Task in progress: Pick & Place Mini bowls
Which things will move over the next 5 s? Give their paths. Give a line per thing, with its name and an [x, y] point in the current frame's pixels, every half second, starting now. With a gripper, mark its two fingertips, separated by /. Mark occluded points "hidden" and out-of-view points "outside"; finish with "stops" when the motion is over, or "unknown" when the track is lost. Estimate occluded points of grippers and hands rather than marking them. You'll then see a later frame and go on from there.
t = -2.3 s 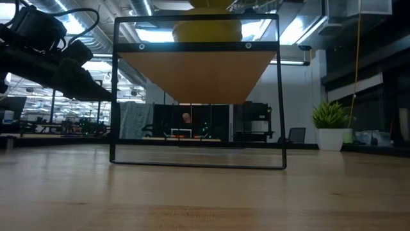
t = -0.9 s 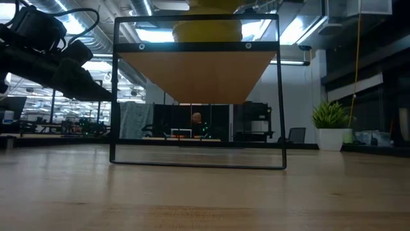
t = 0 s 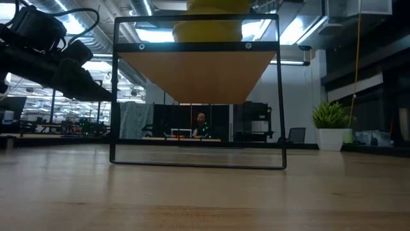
yellow mini bowl: [217, 6] [216, 9] [215, 12] [213, 14] [211, 14] [210, 20] [209, 23] stops
robot's right gripper: outside outside [214, 1]/[213, 1] outside outside [208, 7]/[208, 8] [206, 14]/[206, 15] [206, 14]/[206, 15] [207, 10]/[207, 12] [206, 9]/[207, 14] outside

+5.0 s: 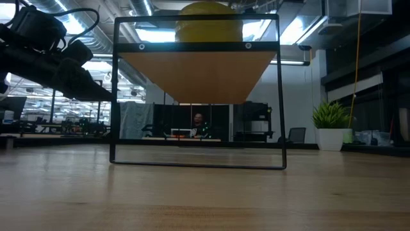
robot's right gripper: outside outside outside outside [364, 2]/[364, 2] [351, 15]/[351, 15] [326, 66]/[326, 66] [318, 81]/[317, 81] stops

